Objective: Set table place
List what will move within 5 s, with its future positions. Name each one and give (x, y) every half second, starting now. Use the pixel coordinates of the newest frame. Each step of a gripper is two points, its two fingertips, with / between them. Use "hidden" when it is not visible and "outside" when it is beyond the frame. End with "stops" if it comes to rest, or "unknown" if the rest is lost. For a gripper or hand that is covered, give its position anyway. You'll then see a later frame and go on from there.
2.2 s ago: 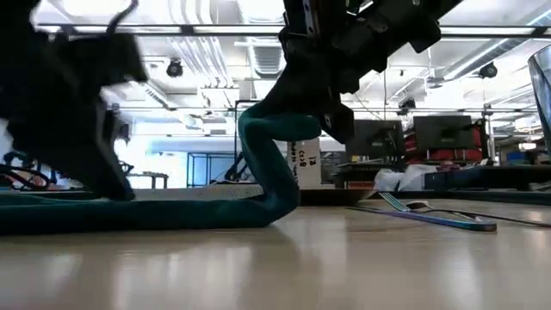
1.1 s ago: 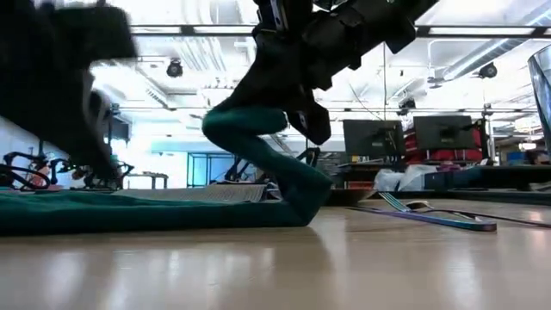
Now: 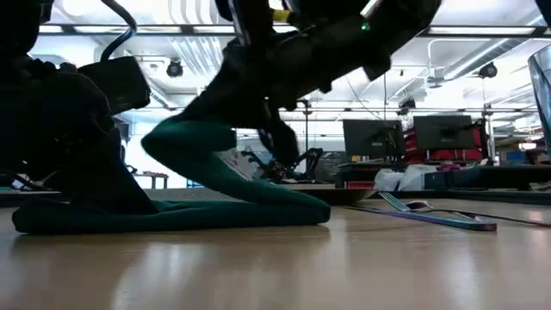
dark green cloth napkin: (182, 195) (174, 199) (182, 198) (178, 202) (172, 202) (172, 202) (173, 203) (177, 205) (176, 206) (172, 206) (167, 207)
left gripper: (150, 216)/(158, 213) (126, 211)/(134, 207) (107, 221)/(116, 216) (96, 210)/(106, 205) (87, 164)/(95, 159) (157, 82)/(164, 76) (91, 127)/(98, 122) (93, 191)/(100, 188) (125, 190)/(133, 185) (178, 146)/(186, 137) (182, 160)/(198, 153)
right gripper: (158, 126)/(164, 133) (135, 138)/(140, 146) (126, 141)/(131, 149) (125, 153)/(137, 167) (158, 137)/(179, 160) (252, 137)/(256, 140) (236, 142)/(239, 146) (262, 189)/(258, 187) (271, 206)/(265, 203) stops

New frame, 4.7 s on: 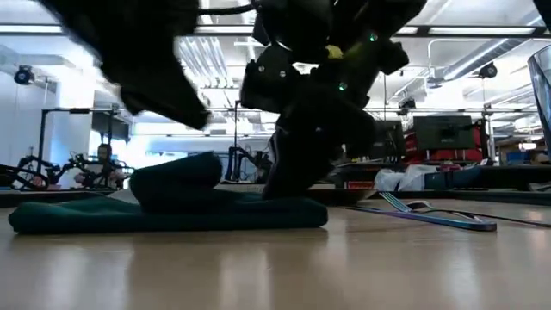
dark green cloth napkin: (170, 206) (165, 208) (151, 209) (146, 208) (145, 208) (155, 209) (157, 211) (152, 211) (153, 211) (150, 212) (139, 214)
left gripper: (199, 128)/(208, 118) (170, 181)/(191, 177) (67, 130)/(72, 127) (56, 132)/(62, 128) (91, 161)/(98, 158) (92, 186)/(98, 183) (87, 197)/(95, 194) (77, 200)/(85, 196) (76, 199)/(85, 195) (98, 190)/(106, 186) (71, 188)/(80, 184)
right gripper: (267, 204)/(262, 201) (267, 205)/(262, 201) (267, 205)/(262, 201) (241, 179)/(236, 175) (252, 187)/(247, 183) (271, 180)/(266, 177) (235, 208)/(229, 205) (246, 183)/(241, 179) (281, 208)/(275, 205) (267, 201)/(261, 198) (250, 181)/(245, 177)

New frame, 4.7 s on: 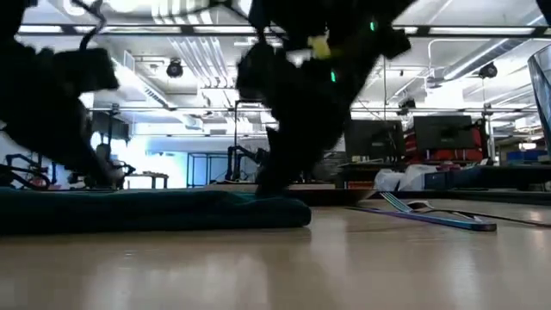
dark green cloth napkin: (148, 212) (134, 215) (125, 217) (109, 218) (90, 217) (84, 217) (84, 217) (84, 217) (83, 217) (80, 215) (76, 215)
left gripper: (107, 186)/(114, 183) (48, 189)/(56, 185) (40, 185)/(50, 180) (30, 169)/(37, 164) (2, 147)/(7, 142) outside outside outside outside outside outside
right gripper: (261, 198)/(256, 195) (243, 169)/(238, 165) (246, 178)/(242, 174) (242, 201)/(238, 197) (226, 163)/(221, 158) (205, 171)/(201, 164) (184, 202)/(180, 195) (181, 202)/(175, 194) (178, 200)/(172, 191) (172, 194)/(166, 185) (171, 193)/(165, 183)

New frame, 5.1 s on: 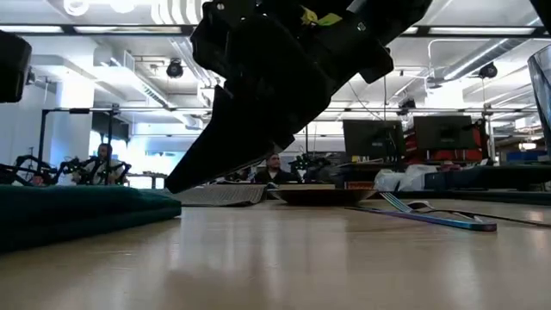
dark green cloth napkin: (76, 214) (66, 212) (65, 212) (63, 213) (60, 213) (59, 213) (52, 209) stops
small metal spoon: (435, 209) (435, 209) (435, 209) (435, 209) (435, 209) (435, 209) (435, 209) (435, 209) (435, 209) (440, 209) (447, 208)
left gripper: outside outside outside outside outside (40, 199)/(49, 195) (48, 194)/(58, 190) (95, 129)/(101, 125) (104, 122)/(110, 118) stops
right gripper: (171, 193)/(165, 183) (99, 146)/(92, 135) (31, 155)/(27, 146) (53, 200)/(48, 191) (82, 186)/(76, 177) (106, 155)/(101, 147) (283, 128)/(278, 125) (373, 160)/(374, 157) (419, 207)/(425, 204) (426, 216)/(432, 213) (425, 211)/(430, 209)

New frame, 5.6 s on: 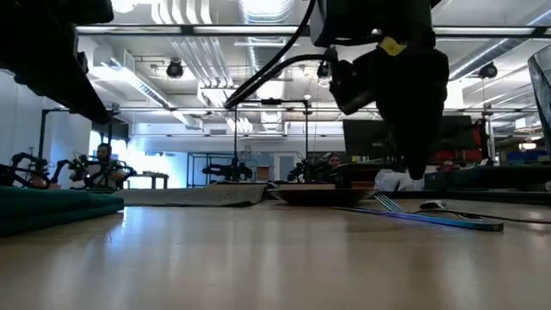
dark green cloth napkin: (52, 209) (52, 209) (52, 209) (52, 209) (52, 209) (52, 209) (59, 210) (65, 211) stops
iridescent metal fork: (453, 212) (452, 214) (451, 215) (450, 216) (440, 201) (382, 144) (233, 102) (85, 108) (50, 144) (60, 164) hidden
iridescent metal knife: (431, 220) (431, 220) (431, 220) (430, 220) (403, 219) (382, 218) stops
left gripper: (102, 124)/(109, 120) (101, 125)/(108, 120) (100, 125)/(107, 121) (100, 126)/(107, 121) (100, 126)/(107, 121) (45, 163)/(55, 158) (12, 192)/(31, 186) (9, 154)/(25, 145) (9, 92)/(15, 85) (19, 107)/(29, 103) (18, 167)/(29, 162)
right gripper: (414, 180)/(419, 178) (420, 194)/(426, 191) (426, 207)/(432, 204) (428, 216)/(435, 214) (412, 205)/(419, 203) (338, 135)/(344, 133) (207, 76)/(212, 79) (92, 80)/(96, 89) (69, 132)/(75, 143) (87, 146)/(96, 159) (94, 111)/(108, 125)

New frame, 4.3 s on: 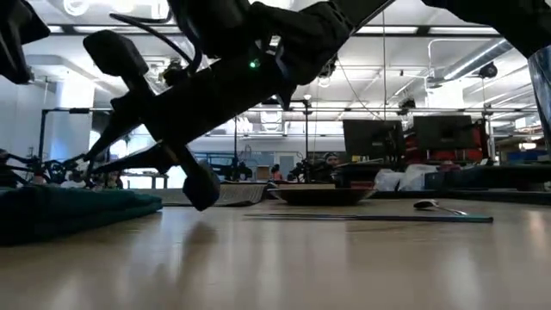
dark green cloth napkin: (65, 211) (65, 211) (65, 211) (65, 211) (65, 211) (64, 211) (63, 212) (62, 212) (62, 212) (55, 210) (46, 209)
left gripper: (19, 84)/(29, 80) (18, 143)/(29, 138) (17, 191)/(29, 186) (19, 194)/(31, 188) (20, 196)/(33, 191) (20, 196)/(33, 191) (20, 196)/(33, 191) (17, 196)/(31, 191) (11, 196)/(27, 191) (2, 196)/(9, 191) (0, 196)/(0, 191)
right gripper: (84, 159)/(91, 172) (91, 125)/(103, 139) (97, 106)/(111, 119) (94, 150)/(105, 155) (92, 194)/(98, 191) (91, 196)/(98, 193) (91, 199)/(97, 196) (109, 175)/(113, 170) (154, 109)/(151, 103) (223, 122)/(218, 118) (273, 146)/(267, 143)

